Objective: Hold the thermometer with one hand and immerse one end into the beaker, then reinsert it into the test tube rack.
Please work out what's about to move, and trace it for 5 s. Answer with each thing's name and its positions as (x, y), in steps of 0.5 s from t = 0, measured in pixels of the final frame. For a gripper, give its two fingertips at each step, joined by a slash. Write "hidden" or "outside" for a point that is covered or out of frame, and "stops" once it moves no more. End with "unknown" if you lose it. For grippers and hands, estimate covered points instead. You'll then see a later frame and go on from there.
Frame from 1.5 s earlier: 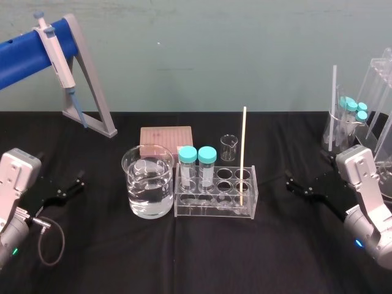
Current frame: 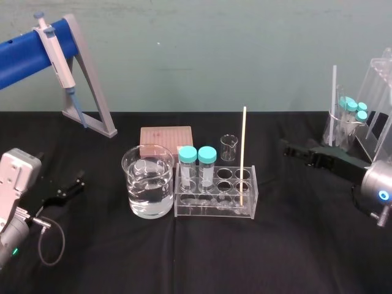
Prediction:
thin wooden stick (thermometer): (243, 156) (243, 156) (243, 156) (243, 156) (243, 156) (243, 156) (243, 155) (245, 147) (252, 127) (249, 93) (209, 76)
robot's right gripper: (279, 141)/(305, 142) (249, 140)/(272, 142) (229, 127)/(253, 129) (220, 128)/(243, 129) (224, 128)/(237, 129) (232, 129)/(234, 130) (234, 130)/(235, 130) (236, 122)/(238, 122) (242, 101)/(244, 100) (250, 60)/(252, 59) (195, 46)/(197, 44)

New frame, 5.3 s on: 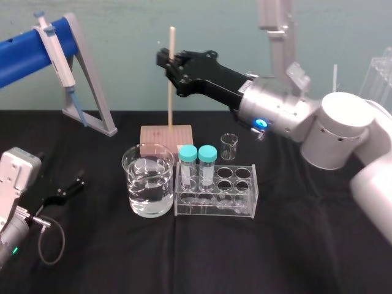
thin wooden stick (thermometer): (171, 80) (159, 104) (147, 128) (145, 140) (148, 142) stops
robot's right gripper: (155, 56)/(157, 54) (128, 78)/(130, 76) (125, 107)/(127, 105) (131, 116)/(133, 115) (133, 119)/(135, 117) stops

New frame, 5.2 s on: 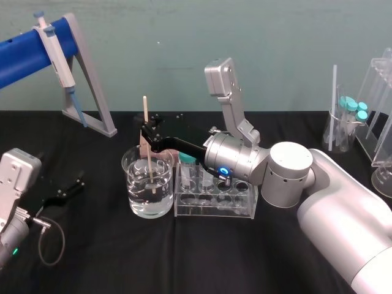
thin wooden stick (thermometer): (149, 143) (149, 143) (149, 143) (149, 143) (149, 143) (149, 143) (148, 139) (163, 127) (203, 107) (244, 86) (256, 99)
robot's right gripper: (133, 119)/(135, 117) (133, 119)/(135, 117) (133, 119)/(135, 117) (133, 119)/(135, 117) (133, 119)/(135, 117) (133, 119)/(135, 117) (133, 119)/(135, 117) (131, 97)/(133, 96) (156, 45)/(159, 44) (238, 36)/(240, 34) (248, 75)/(250, 74)

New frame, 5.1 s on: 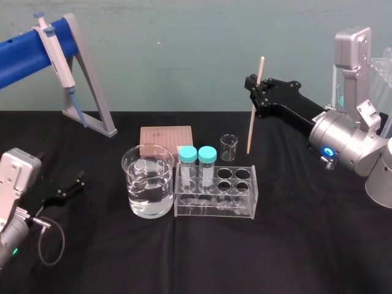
thin wooden stick (thermometer): (255, 105) (253, 108) (251, 117) (247, 127) (246, 135) (243, 141) (243, 146) (240, 151) (240, 153) (238, 155) (238, 155)
robot's right gripper: (246, 78)/(248, 77) (243, 82)/(245, 81) (241, 92)/(243, 90) (237, 102)/(239, 100) (237, 111)/(239, 110) (233, 118)/(235, 117) (233, 122)/(235, 121) (231, 127)/(233, 126) (230, 129)/(234, 126) (225, 130)/(241, 121) (225, 127)/(252, 112)

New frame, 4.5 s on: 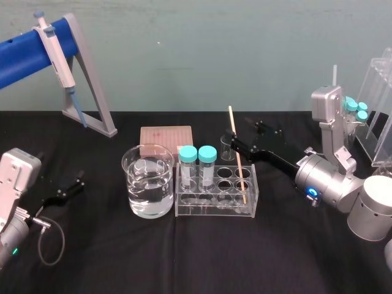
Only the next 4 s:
robot's right gripper: (225, 130)/(241, 121) (225, 127)/(252, 112) (279, 114)/(316, 108) (288, 125)/(324, 122) stops

